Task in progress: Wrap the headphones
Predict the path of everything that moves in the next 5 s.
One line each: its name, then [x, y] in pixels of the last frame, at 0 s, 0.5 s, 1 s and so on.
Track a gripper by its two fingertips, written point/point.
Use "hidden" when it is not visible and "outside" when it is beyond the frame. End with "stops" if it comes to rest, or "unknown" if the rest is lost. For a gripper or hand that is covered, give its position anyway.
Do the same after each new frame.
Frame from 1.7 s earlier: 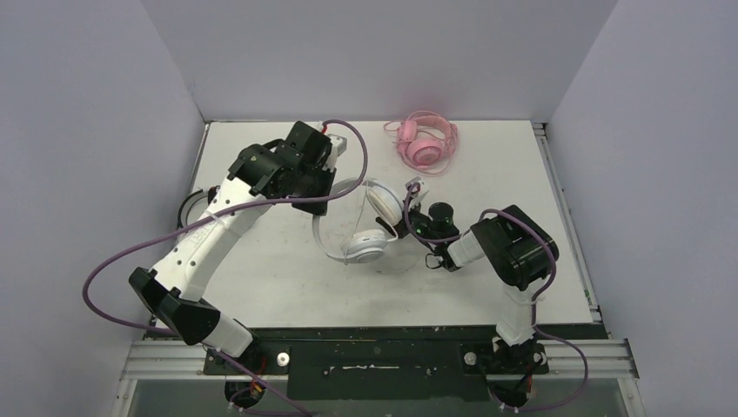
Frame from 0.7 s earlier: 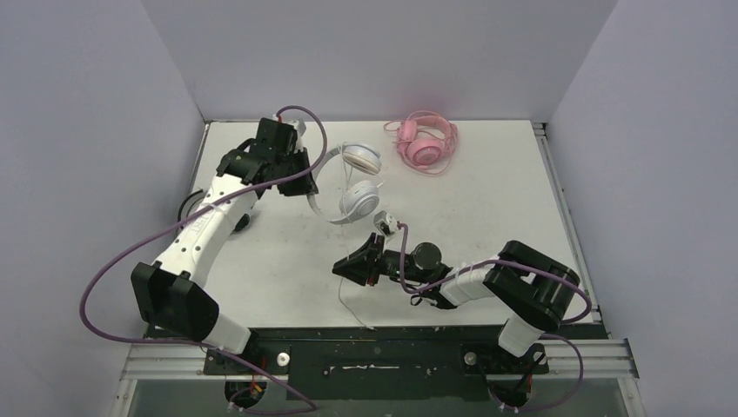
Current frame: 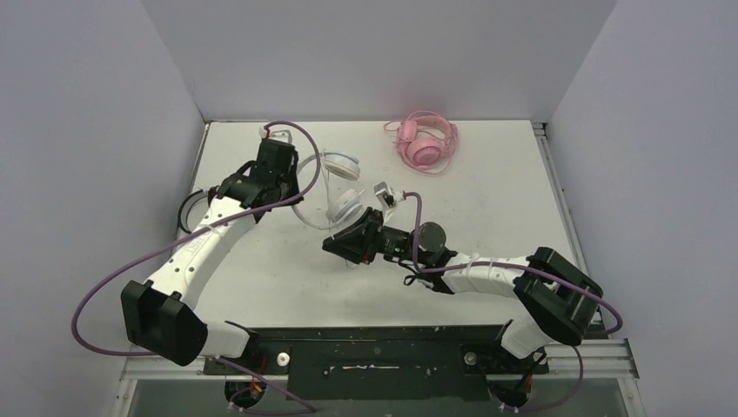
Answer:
white headphones: [330, 190] [339, 207] [349, 224] [354, 240] [354, 247] [356, 244] [358, 239] [359, 241] stops
robot's left gripper: [292, 195]/[295, 195] [294, 203]/[298, 203] [310, 221]/[314, 222] [318, 234]/[321, 235] [319, 239]/[321, 240] [320, 235]/[323, 236] [323, 228]/[326, 229] [324, 232]/[327, 233] [327, 235]/[330, 236] stops
robot's right gripper: [323, 243]/[324, 240] [336, 202]/[338, 201] [356, 205]/[357, 204] [361, 207]/[362, 205] [373, 194]/[378, 190] [390, 205]/[399, 198] [400, 229]/[415, 215] [392, 230]/[406, 207] [388, 228]/[397, 210] [388, 221]/[389, 219] [389, 223]/[390, 221]

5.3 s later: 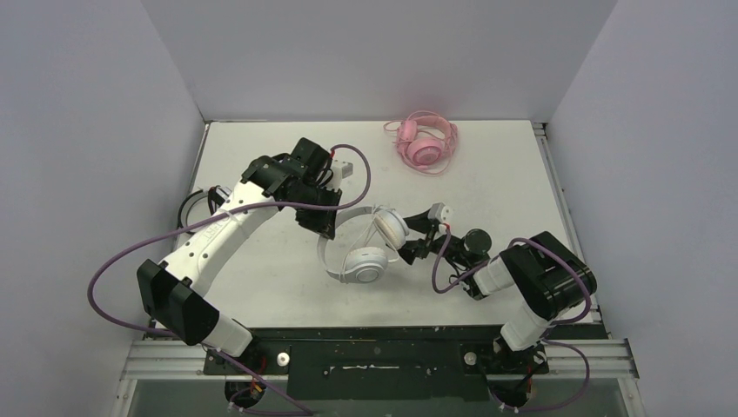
white headphones: [363, 244] [365, 246] [368, 247] [370, 247] [370, 241] [358, 235] [338, 238] [323, 242] [307, 239] [290, 241] [279, 241]
robot's left gripper: [330, 236]/[333, 237] [333, 237]/[336, 238] [336, 239]/[339, 240] [338, 238]/[340, 239] [339, 234]/[342, 235] [320, 229]/[323, 229] [307, 254]/[309, 253] [295, 262]/[298, 260] [283, 260]/[285, 258] [256, 264]/[259, 262] [242, 264]/[253, 258]
robot's right gripper: [386, 240]/[396, 220] [386, 236]/[397, 213] [387, 227]/[396, 207] [392, 217]/[393, 214] [386, 199]/[387, 197] [361, 214]/[362, 212] [338, 235]/[339, 235] [330, 245]/[331, 246] [339, 241]/[343, 246] [357, 231]/[365, 236] [365, 225]/[377, 228]

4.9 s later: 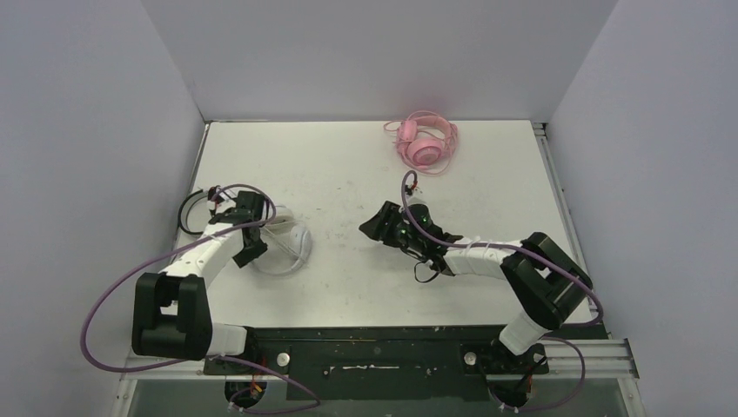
pink headphones: [426, 142] [426, 142] [426, 142] [426, 142] [423, 141] [423, 139] [423, 139] [426, 156] [418, 196] [389, 228] [390, 228]
robot's left gripper: [245, 262]/[253, 257] [235, 255]/[247, 248] [232, 241]/[258, 228] [291, 218]/[323, 213] [309, 210]/[339, 209] [324, 224]/[353, 224] [312, 231]/[342, 228] [295, 229]/[325, 223] [314, 215]/[343, 214] [330, 213]/[358, 217] [328, 188]/[358, 197]
robot's right gripper: [362, 227]/[373, 230] [371, 221]/[383, 224] [382, 192]/[413, 194] [433, 156]/[464, 166] [433, 136]/[457, 154] [432, 133]/[452, 153] [436, 137]/[447, 151] [445, 158]/[453, 166] [438, 195]/[449, 199] [409, 220]/[422, 217] [408, 217]/[431, 212]

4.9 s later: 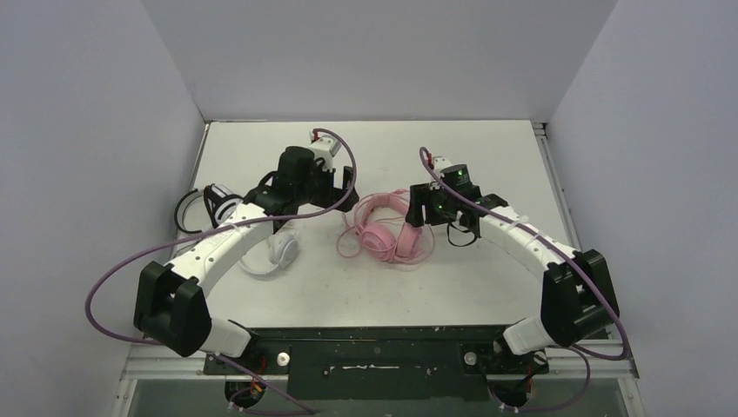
pink headphones: [390, 228] [390, 228] [393, 228] [397, 227] [383, 218] [364, 206] [346, 194] stops
robot's left gripper: [328, 190]/[358, 198] [350, 180]/[375, 197] [365, 188]/[383, 205] [373, 200]/[375, 202] [347, 178]/[349, 180] [310, 164]/[313, 166] [292, 160]/[295, 161] [301, 164]/[304, 165] [293, 166]/[296, 167] [267, 183]/[270, 184] [269, 171]/[272, 171]
robot's right gripper: [407, 219]/[427, 215] [420, 201]/[454, 198] [435, 192]/[470, 191] [442, 191]/[476, 192] [436, 192]/[469, 192] [415, 191]/[439, 178] [395, 230]/[410, 210] [365, 245]/[378, 229] [378, 227]/[380, 225] [456, 208]/[459, 209] [438, 212]/[473, 220]

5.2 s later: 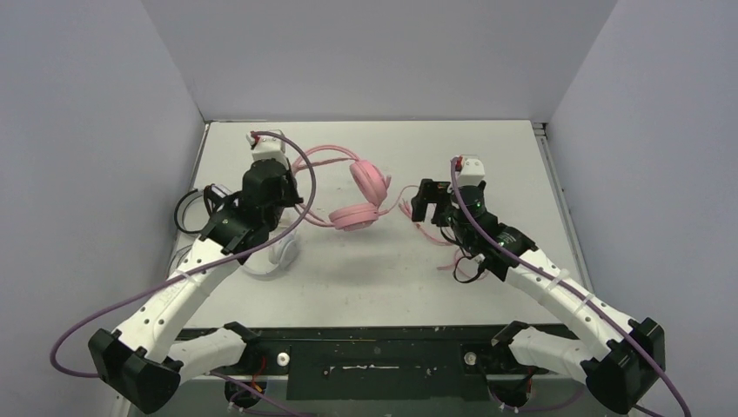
pink headphones: [343, 190] [355, 221] [362, 242] [362, 245] [362, 245] [362, 247] [357, 240] [345, 222] [337, 218] stops
robot's left gripper: [291, 180]/[294, 180] [320, 243]/[323, 242] [321, 257]/[326, 254] [307, 264]/[339, 253] [305, 265]/[336, 260] [326, 255]/[328, 255] [312, 243]/[314, 243] [288, 207]/[291, 206] [280, 211]/[283, 211] stops
robot's right gripper: [414, 201]/[450, 200] [418, 210]/[454, 208] [417, 218]/[454, 215] [399, 233]/[433, 227] [392, 230]/[427, 227] [394, 225]/[429, 223] [407, 225]/[443, 221] [410, 220]/[446, 209] [405, 217]/[440, 204] [404, 221]/[439, 208] [405, 232]/[439, 219]

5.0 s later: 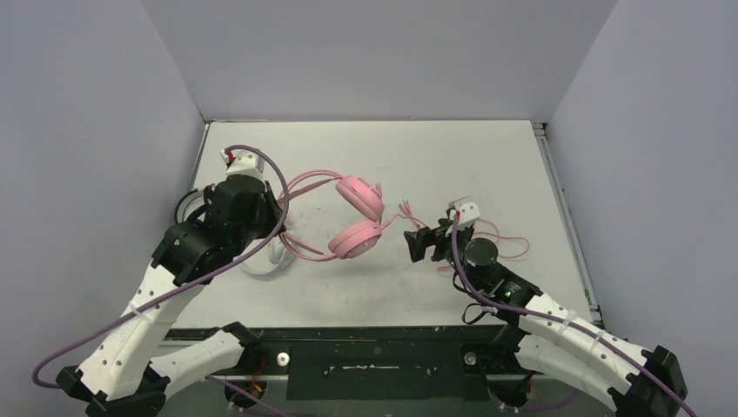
pink headphones: [336, 215] [343, 217] [351, 222] [353, 220] [355, 215] [354, 218] [353, 216] [349, 211] [344, 204] [344, 189] [346, 184]
robot's left gripper: [280, 213]/[283, 213] [288, 214]/[291, 214] [299, 219]/[301, 218] [301, 216]/[303, 215] [304, 210]/[307, 210] [299, 212]/[302, 212] [304, 199]/[307, 199] [315, 197]/[318, 199] [305, 193]/[308, 193] [297, 173]/[300, 173] [311, 176]/[312, 176]
robot's right gripper: [405, 232]/[439, 219] [403, 230]/[436, 213] [406, 227]/[440, 209] [410, 227]/[442, 211] [427, 200]/[431, 198] [411, 187]/[417, 182] [380, 191]/[386, 181] [370, 190]/[376, 178] [428, 184]/[443, 175] [419, 226]/[446, 209] [411, 211]/[435, 189]

